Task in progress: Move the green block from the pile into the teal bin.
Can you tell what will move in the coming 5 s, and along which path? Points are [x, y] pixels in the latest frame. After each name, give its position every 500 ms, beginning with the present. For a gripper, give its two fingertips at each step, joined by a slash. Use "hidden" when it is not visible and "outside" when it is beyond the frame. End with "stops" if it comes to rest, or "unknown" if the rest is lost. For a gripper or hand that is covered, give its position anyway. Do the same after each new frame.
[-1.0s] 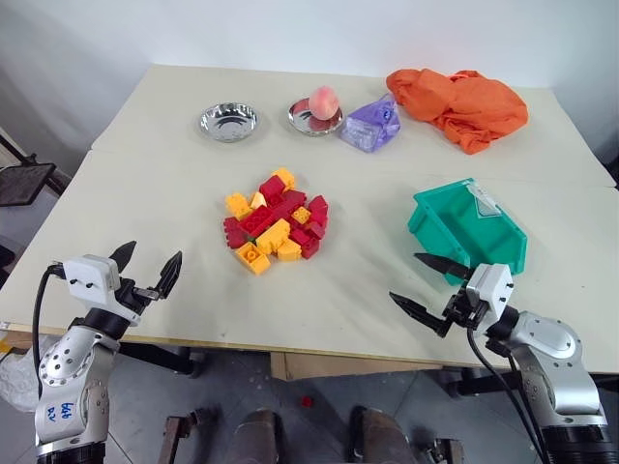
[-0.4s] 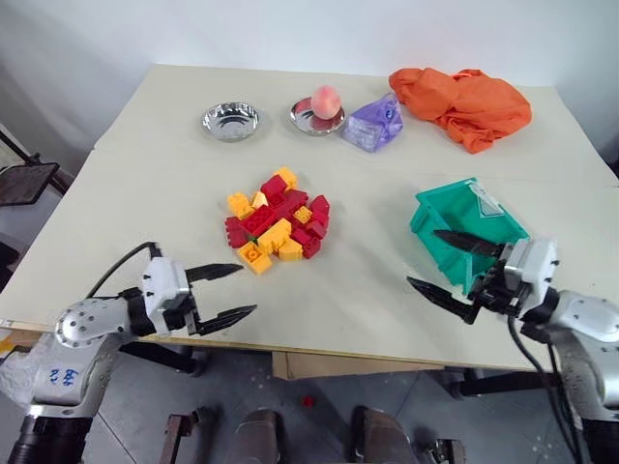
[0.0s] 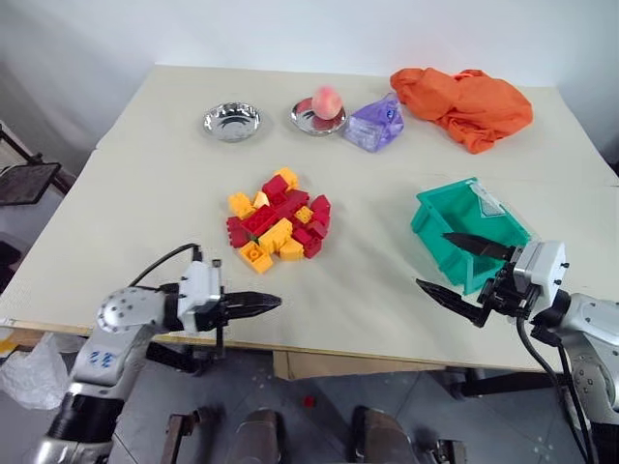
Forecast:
green block: [254, 234] hidden [248, 214] [236, 216] [241, 215] [238, 215] [241, 212] [296, 208] [380, 249] [395, 257] [395, 257]
pile of red and yellow blocks: [278, 220] [277, 218] [274, 215] [262, 218] [267, 217] [264, 217] [270, 216] [280, 215] [275, 215] stops
left gripper: [280, 299]/[281, 303] [275, 212]/[277, 215] [242, 206]/[243, 211] [268, 259]/[269, 263] [133, 255]/[166, 271] [211, 213]/[243, 233] [230, 203]/[255, 219] [296, 195]/[304, 223] [386, 231]/[392, 267] [343, 236]/[351, 280] [262, 238]/[275, 283]
right gripper: [416, 279]/[442, 234] [381, 279]/[403, 234] [361, 282]/[382, 237] [348, 283]/[368, 236] [341, 288]/[358, 241] [342, 284]/[360, 238] [346, 284]/[366, 240] [371, 285]/[395, 241] [409, 292]/[445, 252] [395, 284]/[430, 250] [368, 269]/[396, 246]

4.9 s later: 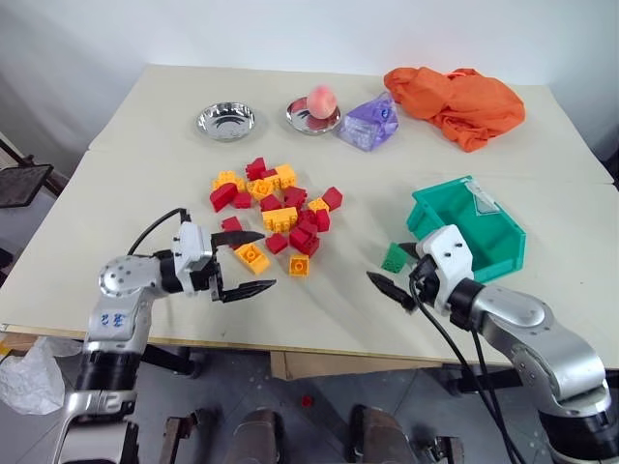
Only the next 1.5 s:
green block: [395, 257] [396, 257] [380, 258] [461, 183]
left gripper: [265, 236]/[277, 281] [251, 246]/[268, 289] [261, 243]/[279, 288] [278, 242]/[294, 287]
right gripper: [367, 272]/[397, 245] [371, 259]/[392, 250] [372, 270]/[391, 254] [442, 199]/[476, 182]

